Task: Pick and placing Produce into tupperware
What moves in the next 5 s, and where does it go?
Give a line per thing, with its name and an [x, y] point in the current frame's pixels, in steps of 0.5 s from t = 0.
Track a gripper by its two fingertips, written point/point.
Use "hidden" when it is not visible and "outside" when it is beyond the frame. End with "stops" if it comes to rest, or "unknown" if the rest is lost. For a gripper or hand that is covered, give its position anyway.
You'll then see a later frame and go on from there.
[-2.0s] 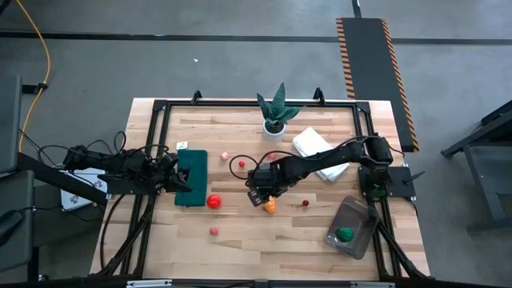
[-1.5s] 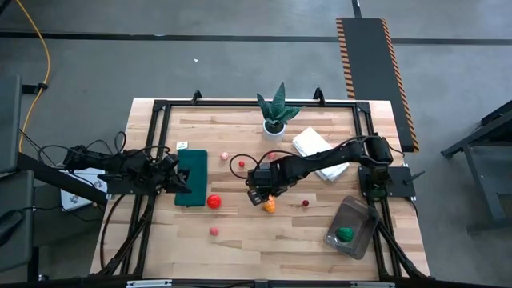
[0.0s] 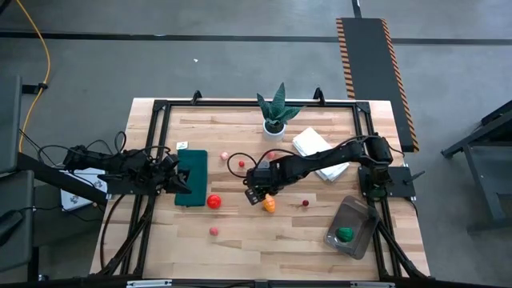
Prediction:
robot's right gripper: [258, 195]/[268, 190] [261, 200]/[275, 194] [260, 203]/[275, 198] stops

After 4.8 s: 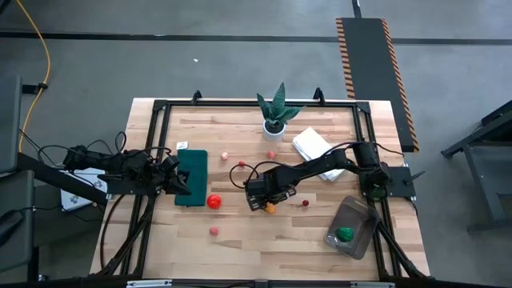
orange toy carrot: [269, 204] [269, 204] [269, 205] [269, 205] [268, 204] [263, 199] [261, 193] [263, 190] [271, 192] [279, 197] [286, 195]
robot's right gripper: [264, 205]/[273, 201] [264, 205]/[274, 202] [264, 205]/[274, 202] [265, 206]/[274, 203] [265, 206]/[274, 202] [258, 197]/[267, 193] [252, 193]/[262, 188] [258, 190]/[268, 185] [267, 192]/[277, 186] [273, 198]/[283, 192] [278, 192]/[288, 186]

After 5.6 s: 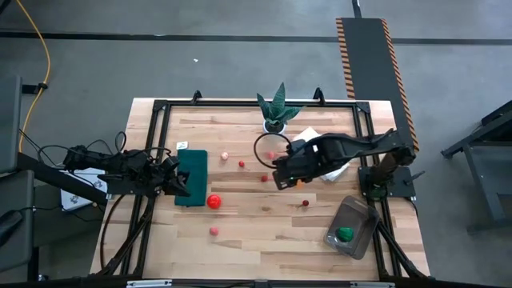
robot's right gripper: [289, 178]/[300, 175] [319, 188]/[331, 186] [339, 200]/[351, 200] [348, 210]/[360, 210] [346, 213]/[357, 213] [349, 214]/[361, 213] [349, 212]/[361, 212] [349, 213]/[360, 212] [344, 219]/[355, 218] [343, 225]/[354, 225] [340, 230]/[351, 229]

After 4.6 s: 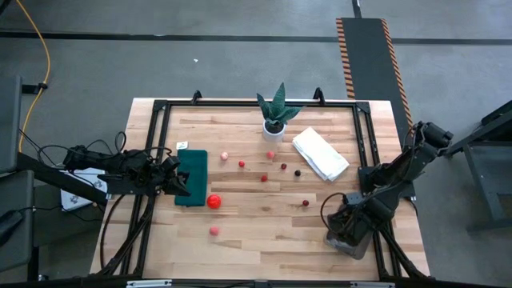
robot's right gripper: [343, 227]/[354, 226] [337, 232]/[348, 231] [336, 235]/[347, 234] [336, 236]/[347, 235] [335, 236]/[349, 235] [335, 236]/[349, 235] [337, 232]/[352, 231] [323, 224]/[337, 224] [313, 210]/[326, 210] [307, 198]/[320, 199] [304, 196]/[317, 197]

